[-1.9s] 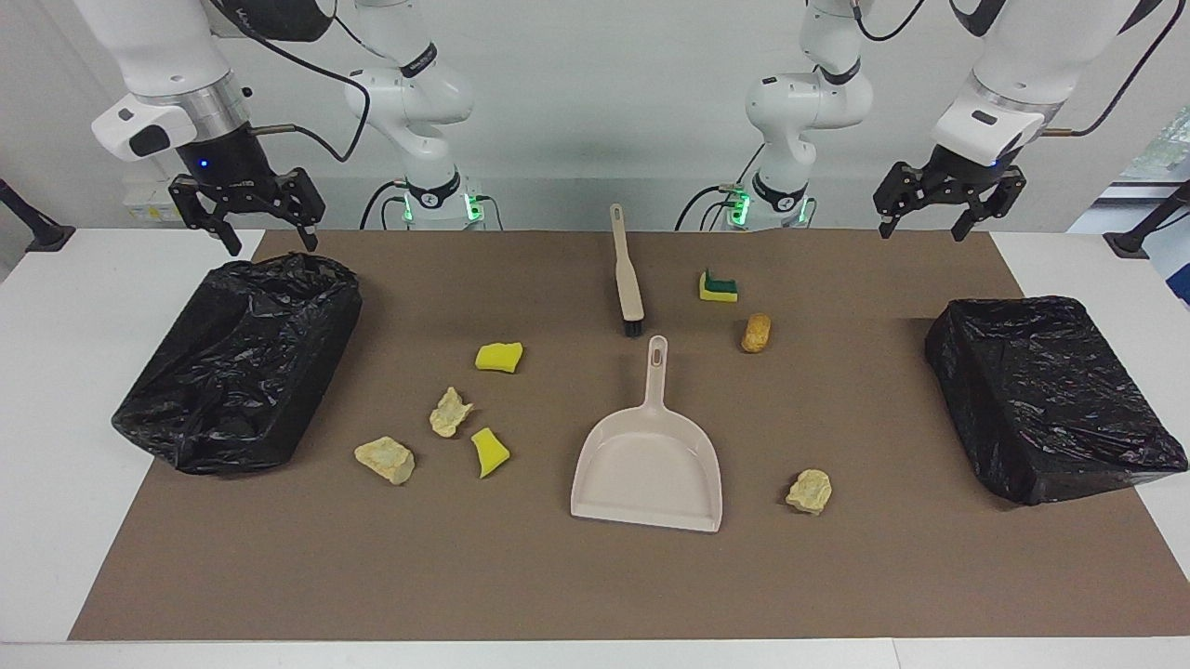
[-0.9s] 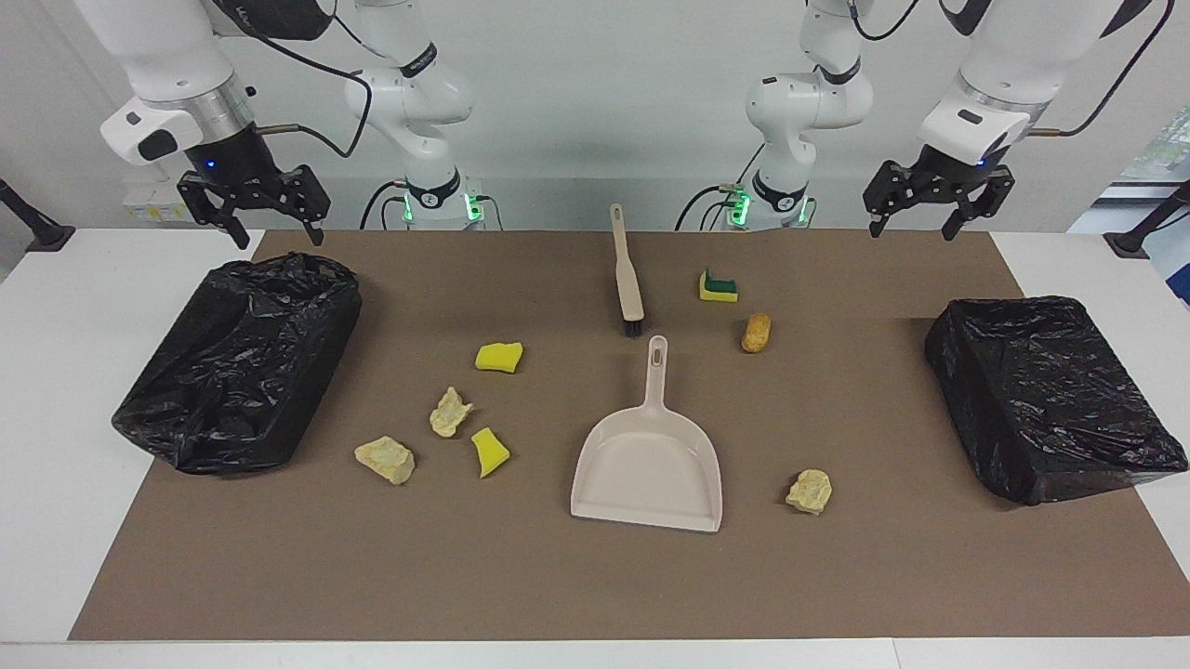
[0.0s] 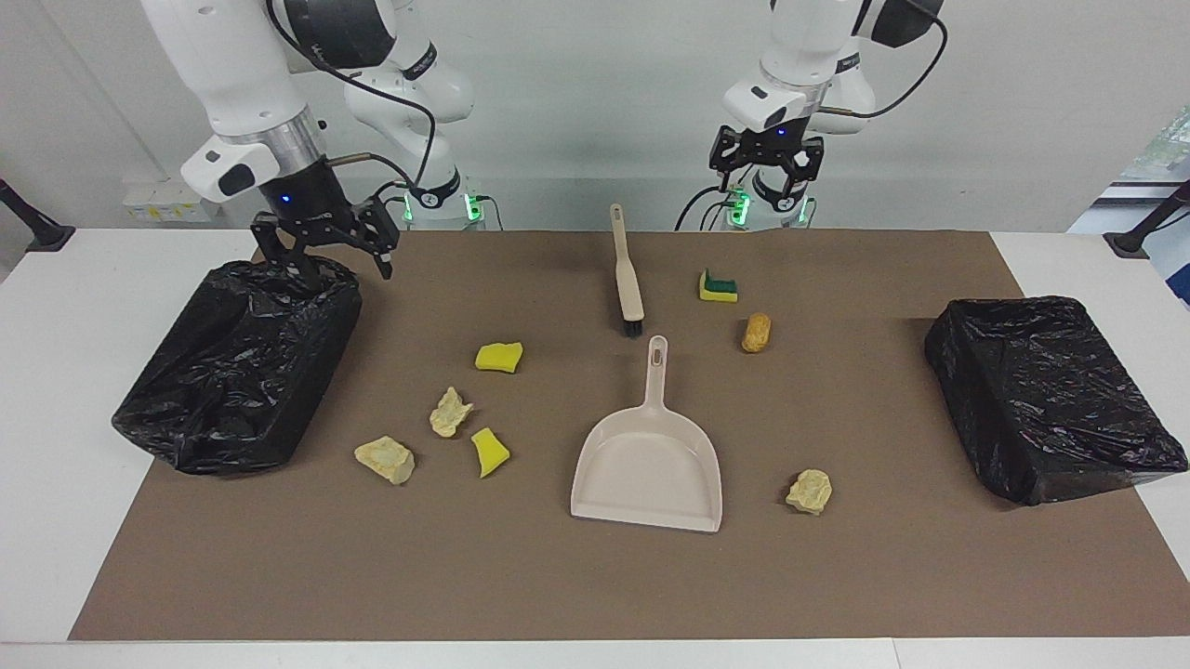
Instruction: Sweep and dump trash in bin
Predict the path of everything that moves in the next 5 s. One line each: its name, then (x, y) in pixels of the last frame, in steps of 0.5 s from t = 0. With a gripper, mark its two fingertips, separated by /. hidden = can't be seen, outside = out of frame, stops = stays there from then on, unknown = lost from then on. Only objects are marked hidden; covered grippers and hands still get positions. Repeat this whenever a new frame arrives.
beige hand brush: (627, 275) (627, 275) (627, 275) hidden hidden hidden hidden hidden hidden hidden (705, 245)
robot's left gripper: (726, 188)/(783, 195) (659, 189)/(710, 197) (624, 197)/(670, 205) (602, 213)/(645, 220) (598, 229)/(636, 234) (612, 231)/(626, 232) (620, 223)/(632, 224) (639, 200)/(651, 201) (665, 177)/(677, 178) (686, 172)/(699, 174) (710, 183)/(723, 185)
robot's right gripper: (317, 286)/(385, 278) (442, 347)/(504, 342) (526, 353)/(586, 348) (593, 360)/(650, 356) (631, 360)/(687, 358) (642, 359)/(696, 361) (632, 363)/(684, 366) (636, 365)/(676, 369) (636, 371)/(671, 375) (635, 373)/(670, 377) (643, 368)/(676, 371)

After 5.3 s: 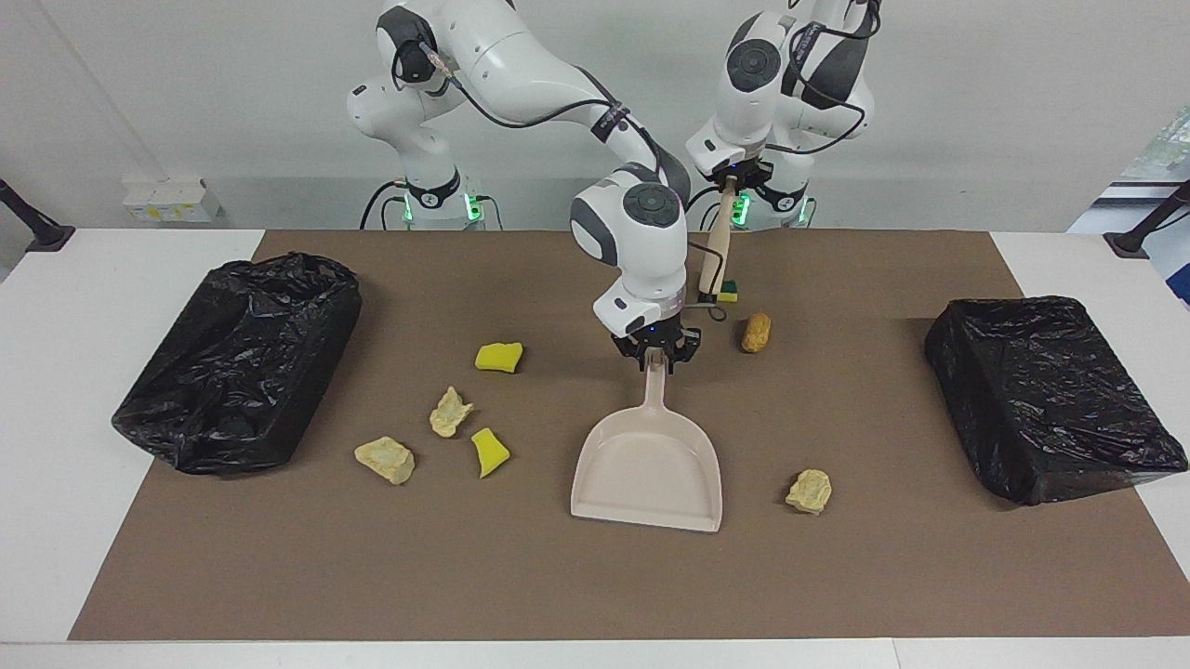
beige dustpan: (647, 459) (645, 461) (644, 462) (647, 459) (656, 445) (672, 422) (686, 404) (699, 399) (689, 388) (654, 364) (641, 325)
beige hand brush: (716, 249) (765, 274) (815, 309) (864, 371) (892, 441) (883, 489) (833, 483) (819, 423) (814, 371) (817, 348) (834, 344)
pale pastry piece: (809, 491) (809, 491) (809, 491) (809, 491) (809, 491) (808, 490) (801, 477) (789, 415) (781, 372) stops
robot's left gripper: (722, 191)/(735, 193) (768, 210)/(782, 213) (817, 249)/(832, 253) (881, 317)/(898, 324) (927, 386)/(944, 395) (932, 443)/(949, 453) (884, 439)/(898, 450) (875, 371)/(886, 382) (857, 310)/(869, 319) (854, 301)/(867, 309) (845, 285)/(861, 288)
robot's right gripper: (643, 370)/(671, 372) (649, 370)/(667, 372) (649, 370)/(667, 372) (644, 374)/(662, 376) (623, 353)/(641, 351) (612, 342)/(628, 335) (620, 331)/(635, 322) (624, 341)/(639, 332) (620, 330)/(633, 320) (577, 301)/(589, 291) (572, 265)/(583, 255)

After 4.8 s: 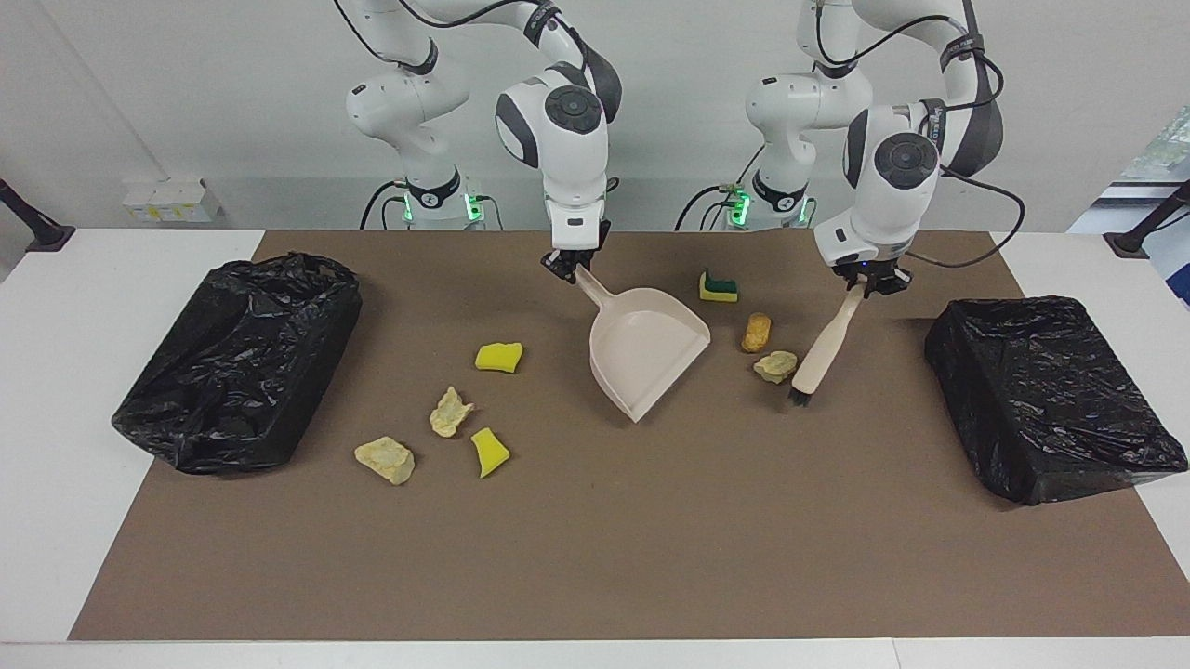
beige dustpan: (643, 344) (640, 301) (641, 268) (641, 255) (644, 259) (638, 265) (641, 271) (642, 273) (643, 273) (645, 274) (651, 278)
beige hand brush: (826, 344) (839, 339) (828, 318) (801, 302) (766, 293) (765, 290) (773, 293) (751, 290) (698, 274) (690, 266) (726, 284)
green and yellow sponge: (718, 286) (718, 286) (718, 286) (718, 286) (718, 286) (718, 286) (718, 286) (713, 285) (668, 268) (660, 264) (697, 284)
golden-brown nugget: (755, 333) (755, 333) (755, 333) (752, 332) (741, 329) (738, 329) (738, 329) (724, 326) (673, 314) (650, 311) (649, 316)
robot's left gripper: (853, 289)/(867, 295) (839, 281)/(854, 282) (824, 261)/(839, 262) (794, 243)/(808, 244) (760, 236)/(773, 238) (762, 230)/(776, 231) (766, 230)/(779, 231) (750, 237)/(763, 238) (689, 223)/(701, 224) (662, 205)/(675, 207) (721, 228)/(735, 229)
robot's right gripper: (571, 283)/(583, 273) (565, 244)/(575, 234) (574, 215)/(584, 205) (568, 206)/(577, 196) (573, 212)/(582, 201) (568, 217)/(577, 207) (571, 222)/(581, 212) (572, 226)/(581, 216) (574, 227)/(583, 217) (574, 227)/(583, 217) (582, 233)/(591, 223)

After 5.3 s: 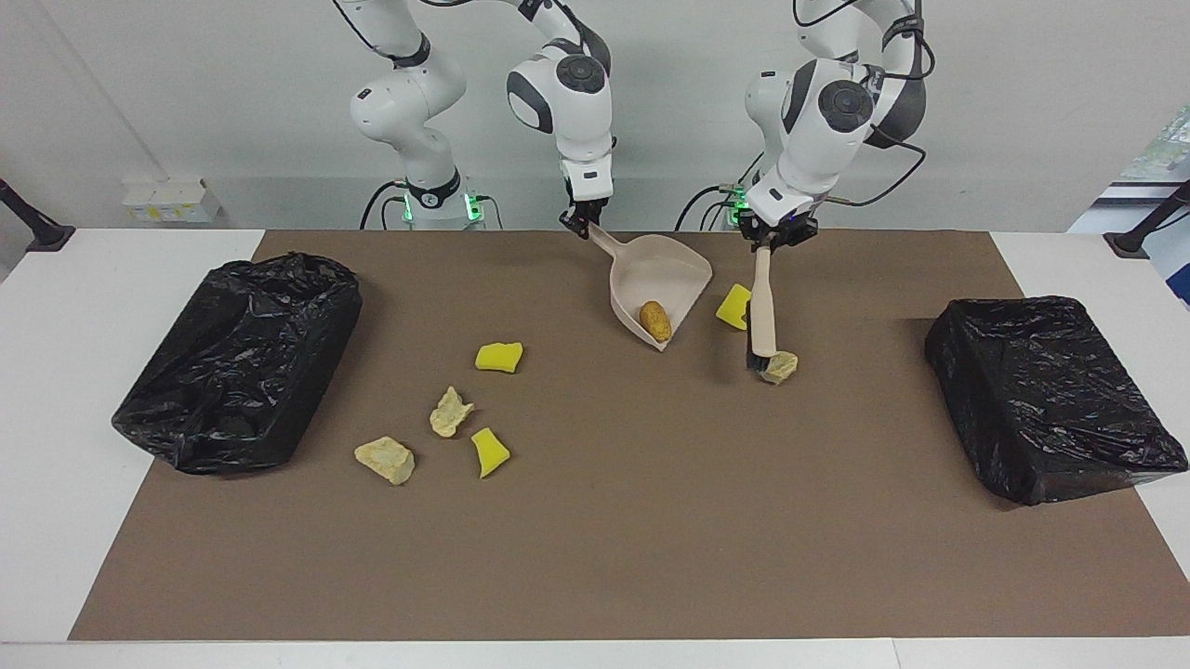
beige hand brush: (762, 308) (801, 337) (821, 350) (803, 326) (749, 298) (687, 270) (690, 245) (701, 249) (742, 291) (752, 309) (787, 323)
green and yellow sponge: (734, 307) (738, 305) (738, 305) (738, 305) (725, 294) (707, 281) (692, 286) stops
golden-brown nugget: (654, 322) (659, 321) (668, 321) (671, 327) (659, 314) (642, 298) stops
pale pastry piece: (775, 366) (775, 366) (775, 366) (766, 360) (718, 338) (663, 313) (675, 318) (703, 320) (718, 325) (728, 332) (754, 343)
robot's left gripper: (753, 250)/(767, 252) (805, 281)/(820, 284) (835, 295)/(849, 299) (815, 266)/(828, 270) (752, 251)/(765, 254) (692, 216)/(704, 218) (697, 189)/(710, 192) (702, 191)/(716, 194) (749, 235)/(762, 239) (757, 259)/(770, 263) (791, 268)/(805, 273)

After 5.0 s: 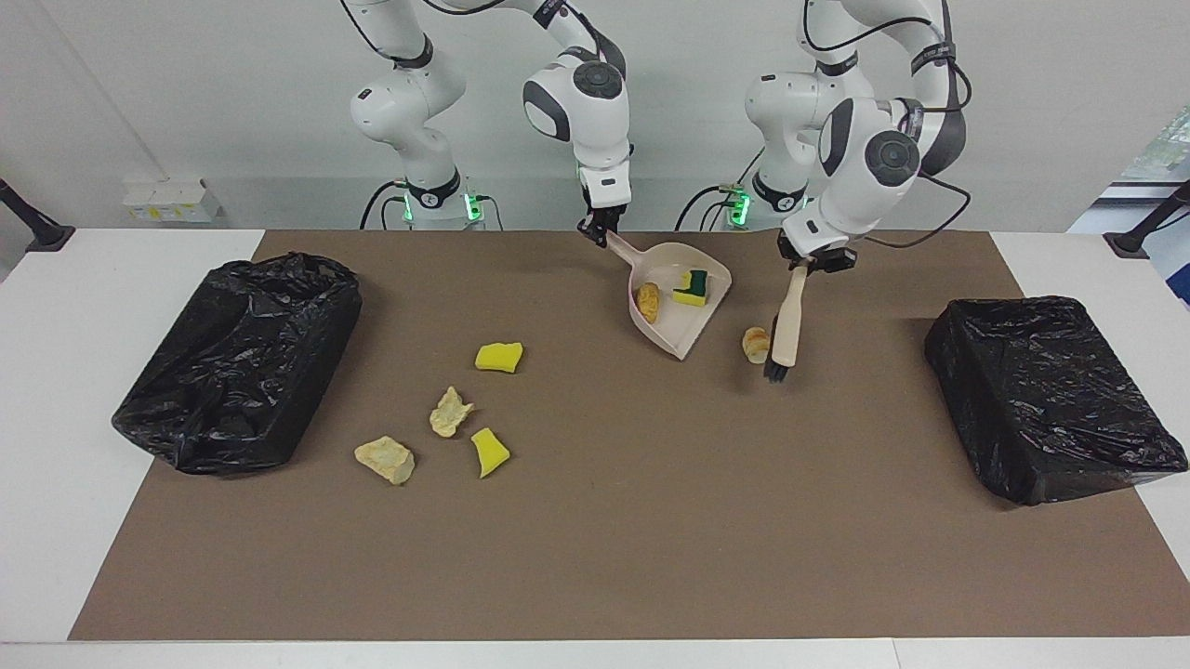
beige dustpan: (675, 292) (675, 293) (675, 294) (675, 294) (676, 296) (675, 300) (665, 304) (615, 312) (532, 320) (443, 328) (364, 321)
beige hand brush: (788, 323) (789, 334) (748, 323) (705, 293) (707, 286) (728, 277) (743, 259) (743, 251) (705, 255) (648, 245) (641, 247)
green and yellow sponge: (690, 286) (690, 287) (689, 289) (681, 292) (678, 292) (693, 302) (685, 307) (633, 317) (549, 328) (459, 338) (382, 334)
golden-brown nugget: (647, 301) (647, 302) (647, 303) (645, 303) (646, 307) (645, 311) (632, 315) (574, 320) (487, 324) (401, 325) (327, 316)
pale pastry piece: (755, 344) (750, 340) (723, 324) (663, 294) (664, 295) (669, 298) (657, 302) (606, 309) (527, 316) (446, 323) (377, 316)
robot's left gripper: (793, 269)/(807, 274) (824, 294)/(837, 298) (752, 271)/(765, 276) (717, 234)/(730, 239) (719, 230)/(732, 234) (734, 226)/(747, 229) (749, 196)/(764, 198) (749, 197)/(764, 198) (703, 198)/(717, 199) (632, 193)/(644, 194) (630, 199)/(643, 199)
robot's right gripper: (603, 247)/(612, 237) (602, 248)/(611, 237) (602, 248)/(611, 237) (602, 248)/(611, 238) (602, 249)/(611, 238) (605, 254)/(614, 243) (596, 251)/(606, 240) (540, 250)/(554, 240) (468, 244)/(486, 235) (401, 244)/(420, 238) (320, 231)/(340, 227)

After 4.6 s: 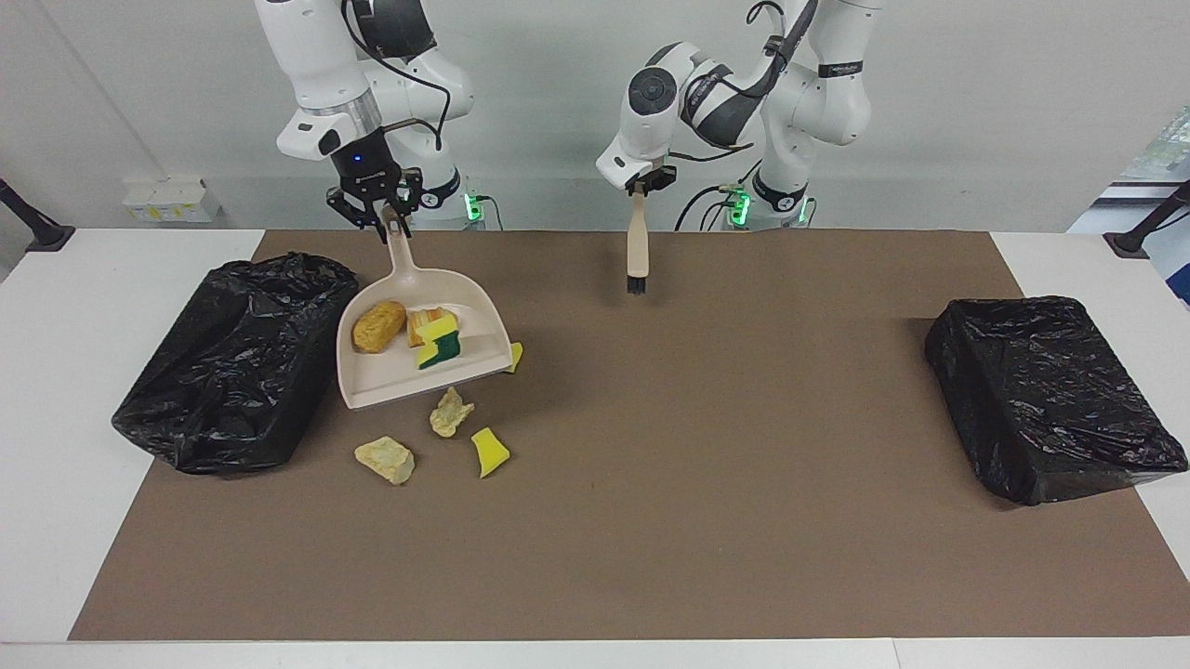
beige dustpan: (420, 329) (347, 319) (292, 304) (272, 286) (258, 274) (246, 261) (239, 250) (228, 241) (213, 231) (197, 227) (204, 255)
green and yellow sponge: (437, 340) (366, 332) (311, 319) (291, 302) (277, 290) (266, 278) (269, 323) (273, 361) stops
golden-brown nugget: (379, 325) (312, 313) (260, 297) (241, 280) (226, 268) (212, 254) (201, 243) (190, 237) (210, 261) (237, 314) (255, 323)
pale pastry piece: (426, 325) (363, 314) (314, 299) (294, 283) (279, 272) (267, 257) (255, 246) (246, 239) (262, 257) (297, 307) (305, 320)
robot's left gripper: (628, 193)/(640, 194) (630, 201)/(642, 200) (630, 210)/(642, 210) (633, 215)/(646, 214) (630, 215)/(651, 215) (635, 232)/(677, 231) (682, 263)/(728, 262) (735, 277)/(785, 278) (787, 270)/(842, 275) (847, 244)/(908, 252) (871, 238)/(935, 246)
robot's right gripper: (383, 241)/(403, 236) (305, 229)/(325, 226) (283, 211)/(302, 208) (261, 198)/(281, 195) (248, 187)/(268, 185) (229, 167)/(249, 164) (203, 154)/(224, 151) (187, 145)/(208, 141) (151, 133)/(173, 128) (124, 129)/(147, 124) (139, 156)/(162, 150)

